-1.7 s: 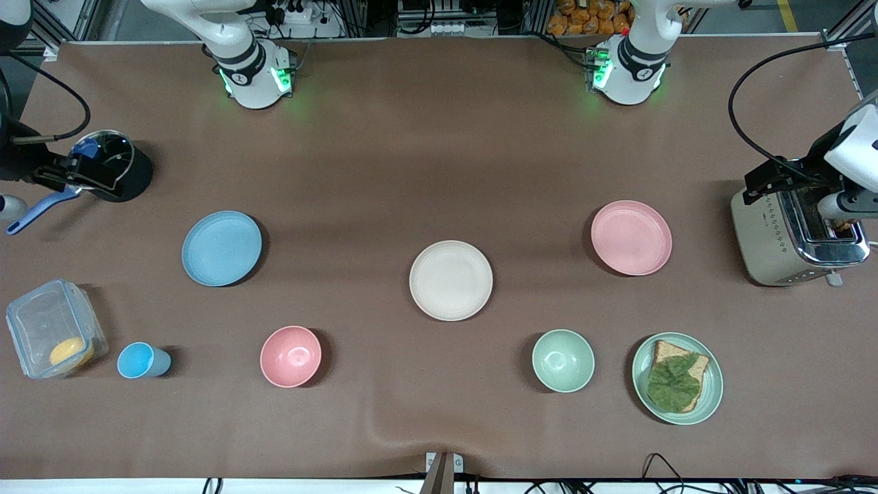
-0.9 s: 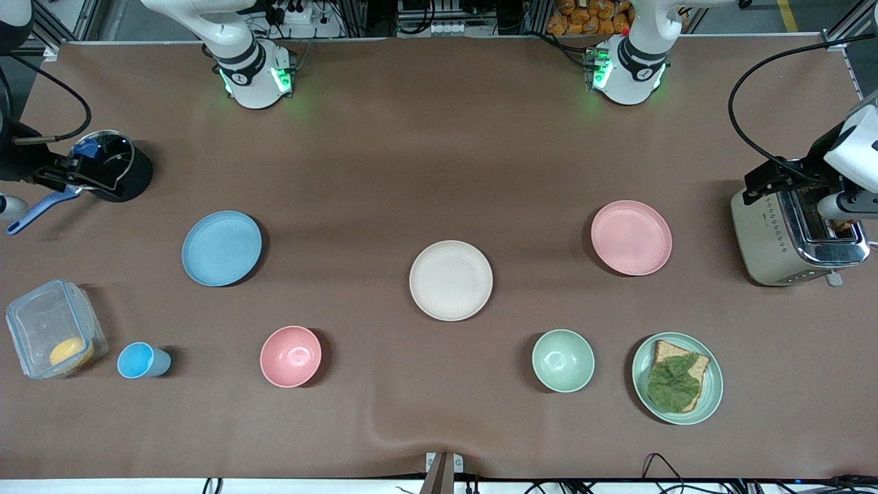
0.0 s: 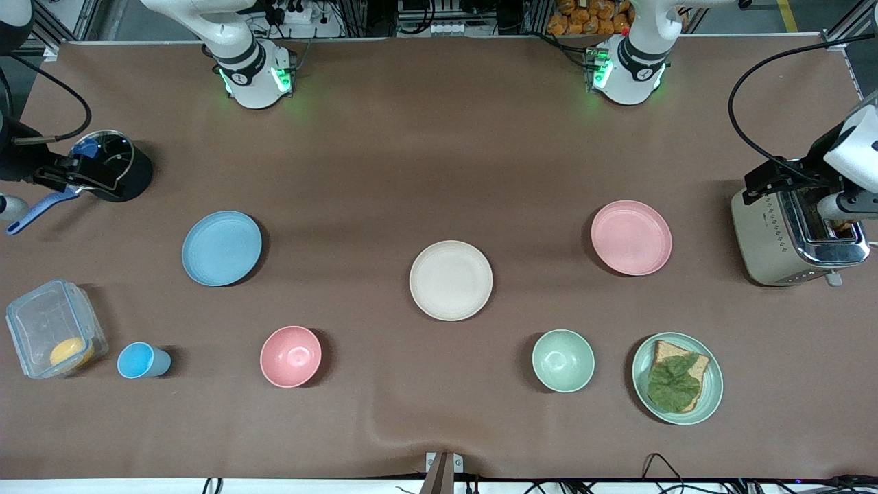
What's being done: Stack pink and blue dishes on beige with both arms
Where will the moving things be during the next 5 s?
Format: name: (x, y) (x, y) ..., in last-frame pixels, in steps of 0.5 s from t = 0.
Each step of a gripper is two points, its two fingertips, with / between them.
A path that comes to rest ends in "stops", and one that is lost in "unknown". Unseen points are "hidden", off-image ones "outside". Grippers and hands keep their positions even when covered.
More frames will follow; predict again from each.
pink plate: (631, 237) (631, 237) (631, 237) (631, 237) (631, 237) (631, 237) (631, 238) (629, 241) (609, 249) (540, 263) (475, 292)
robot's left gripper: (747, 200)/(803, 201) (746, 201)/(802, 202) (691, 217)/(741, 221) (682, 235)/(724, 237) (673, 233)/(709, 234) (648, 232)/(679, 231) (659, 238)/(674, 237) (662, 235)/(664, 235) (649, 244)/(651, 244) (576, 261)/(578, 261) (509, 283)/(511, 284)
robot's right gripper: (68, 187)/(121, 192) (68, 187)/(121, 191) (69, 188)/(122, 192) (101, 216)/(150, 214) (123, 257)/(163, 253) (141, 256)/(175, 249) (168, 254)/(197, 249) (183, 253)/(195, 251) (187, 251)/(188, 251) stops

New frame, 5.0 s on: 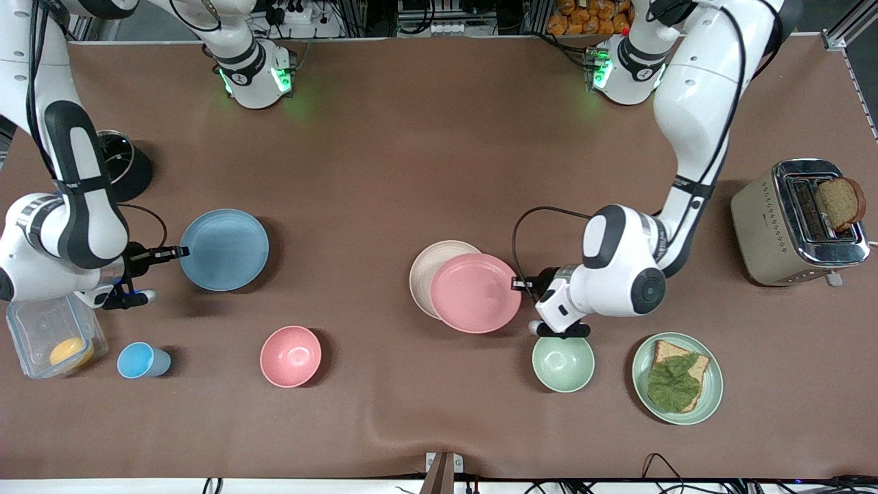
pink plate: (476, 292) (463, 288) (456, 284) (454, 282) (452, 280) (451, 280) (451, 280) (451, 280) hidden hidden hidden
blue plate: (224, 250) (225, 251) (256, 250) (313, 247) (370, 244) (405, 255) (438, 266) (449, 275) stops
robot's left gripper: (512, 284)/(514, 284) (499, 281)/(501, 281) (486, 274)/(492, 274) (491, 285)/(521, 289) (598, 313)/(642, 316) (726, 296)/(778, 292) (755, 249)/(808, 243) (745, 229)/(802, 230) (739, 229)/(796, 231) (746, 229)/(805, 232) (747, 228)/(806, 232)
robot's right gripper: (185, 251)/(186, 250) (185, 251)/(186, 251) (188, 251)/(190, 251) (233, 256)/(234, 255) (320, 242)/(322, 242) (390, 248)/(391, 248) (407, 263)/(408, 263) (409, 270)/(412, 270) (399, 277)/(426, 276) (354, 279)/(390, 277) (272, 279)/(310, 278)

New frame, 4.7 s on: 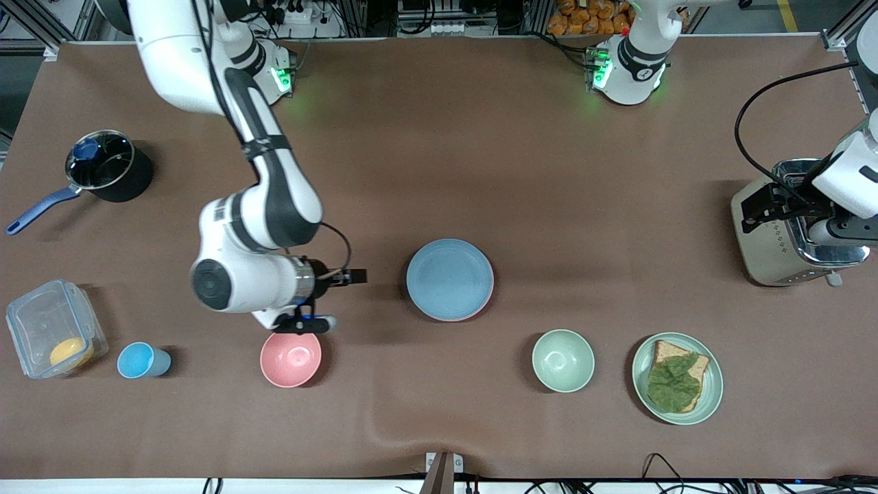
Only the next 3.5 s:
robot's right gripper: (328, 278)/(364, 276) (248, 279)/(288, 277) (181, 271)/(225, 272) (110, 252)/(157, 254) (73, 220)/(124, 222) (60, 192)/(113, 192) (65, 192)/(118, 191) (70, 192)/(123, 191)

